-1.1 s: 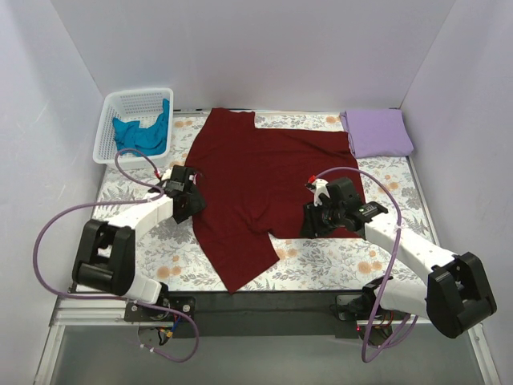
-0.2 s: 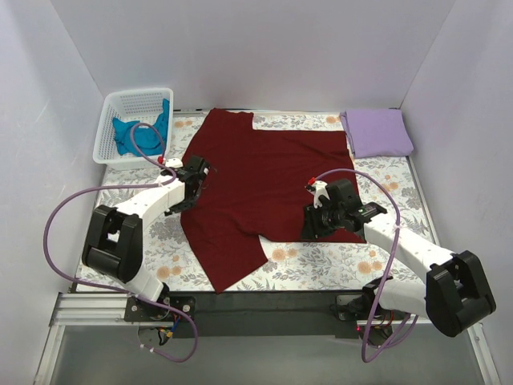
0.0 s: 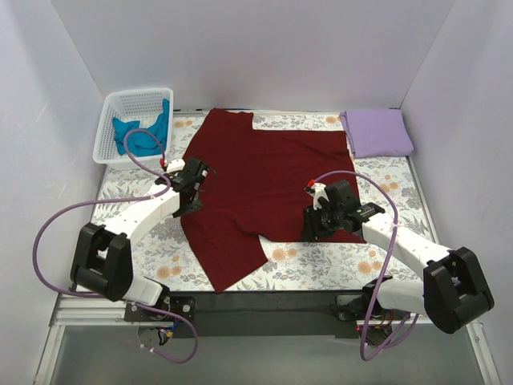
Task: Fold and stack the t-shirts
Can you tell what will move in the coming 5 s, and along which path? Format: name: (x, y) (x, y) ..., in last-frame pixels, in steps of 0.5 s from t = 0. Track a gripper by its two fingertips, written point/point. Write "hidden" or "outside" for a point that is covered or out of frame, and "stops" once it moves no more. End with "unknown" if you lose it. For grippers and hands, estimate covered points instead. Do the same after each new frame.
robot's left gripper: (180, 213)/(191, 209) (213, 243)/(222, 240) (227, 243)/(237, 239) (182, 203)/(189, 198) (184, 196)/(187, 194) (185, 188)/(187, 186) (190, 194)/(192, 192) (166, 200)/(171, 197) (164, 196)/(175, 188) (166, 220)/(172, 213) (175, 222)/(181, 216)
robot's right gripper: (300, 239)/(307, 236) (300, 240)/(307, 238) (299, 239)/(306, 237) (296, 238)/(302, 236) (282, 218)/(288, 216) (282, 220)/(287, 219) (282, 222)/(287, 220) (283, 226)/(289, 225) stops

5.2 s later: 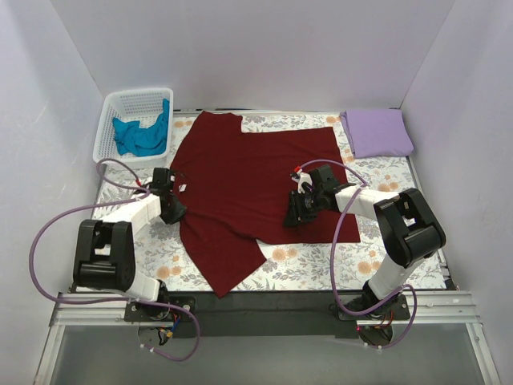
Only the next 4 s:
robot's left gripper: (179, 219)/(181, 217) (157, 220)/(162, 219) (168, 216)/(180, 210) (195, 253)/(206, 248) (196, 268)/(205, 265) (190, 256)/(200, 251) (182, 233)/(192, 226) (191, 202)/(202, 197) (189, 185)/(200, 181)
robot's right gripper: (283, 225)/(288, 224) (283, 225)/(288, 224) (282, 225)/(287, 224) (296, 213)/(302, 211) (310, 216)/(319, 215) (334, 224)/(344, 226) (341, 216)/(350, 219) (314, 197)/(325, 196) (315, 192)/(326, 191)

